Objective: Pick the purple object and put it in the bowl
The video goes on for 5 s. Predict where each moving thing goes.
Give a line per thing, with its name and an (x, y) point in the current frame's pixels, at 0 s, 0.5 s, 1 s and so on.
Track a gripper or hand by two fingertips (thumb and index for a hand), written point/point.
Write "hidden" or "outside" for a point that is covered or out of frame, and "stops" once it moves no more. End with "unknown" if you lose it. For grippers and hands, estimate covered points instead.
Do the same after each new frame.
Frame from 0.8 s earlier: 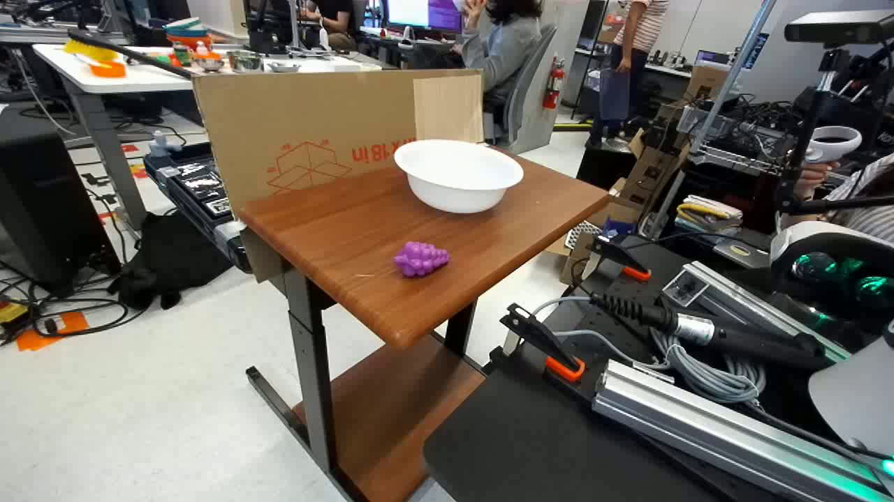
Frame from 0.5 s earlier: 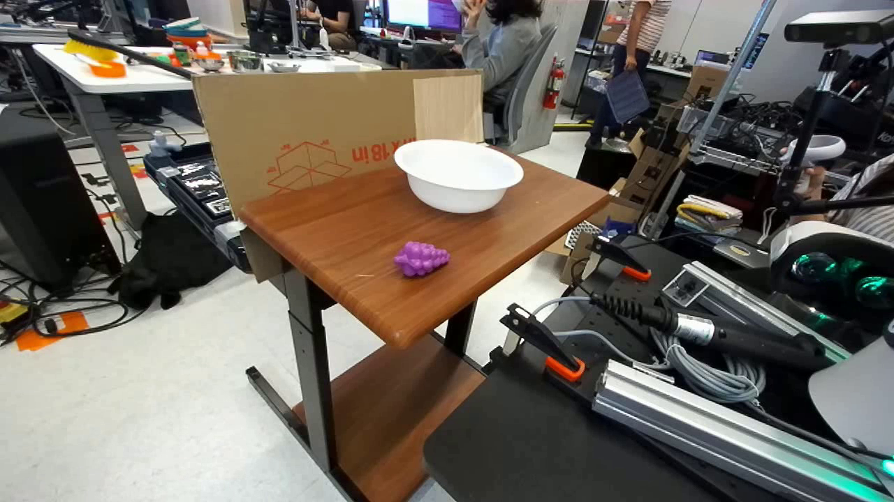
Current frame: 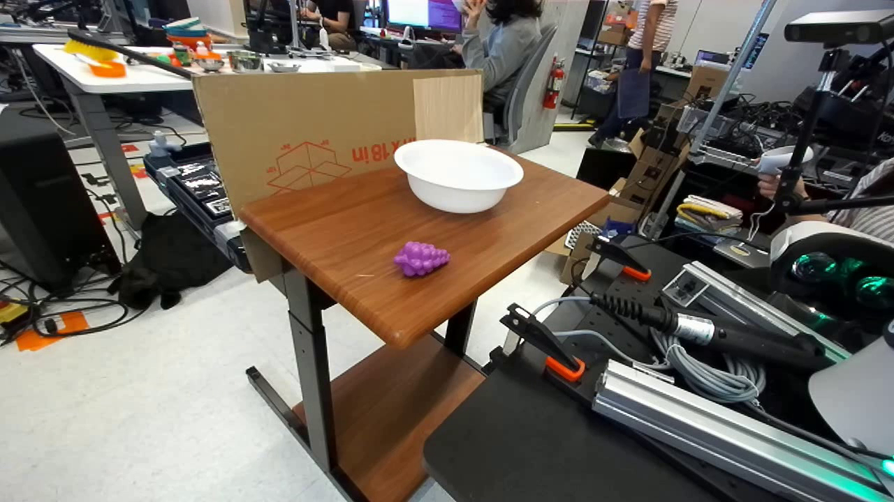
operator's hand: (784, 172)/(760, 177) (782, 165)/(765, 171) (782, 163)/(765, 166) (783, 170)/(766, 170) (785, 206)/(765, 204) (774, 207)/(753, 205) (764, 213)/(742, 211) (767, 243)/(747, 241) (772, 262)/(759, 268) (772, 271)/(759, 280) (771, 273)/(756, 281)
gripper: outside outside outside outside outside outside outside (428, 12)/(466, 55) (435, 93)/(476, 132) (439, 152)/(484, 189) (433, 177)/(482, 211)

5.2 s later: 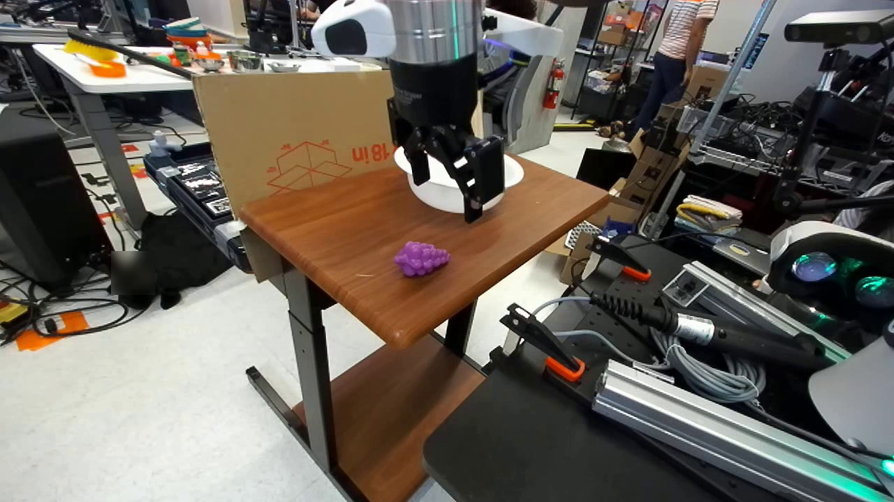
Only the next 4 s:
purple toy grapes: (420, 259) (420, 259) (420, 259) (416, 256) (417, 227) (472, 118) (503, 111) (473, 136) (439, 174)
operator's hand: (771, 276)/(756, 284) (774, 280)/(760, 289) outside outside (772, 235)/(754, 239) (739, 251)/(716, 252) (728, 270)/(708, 272) stops
gripper: (424, 180)/(471, 214) (404, 195)/(450, 231) (402, 224)/(441, 260) (404, 249)/(425, 270) (398, 228)/(417, 247) (458, 118)/(467, 137) (500, 105)/(505, 121) (463, 128)/(468, 144) (449, 140)/(457, 164)

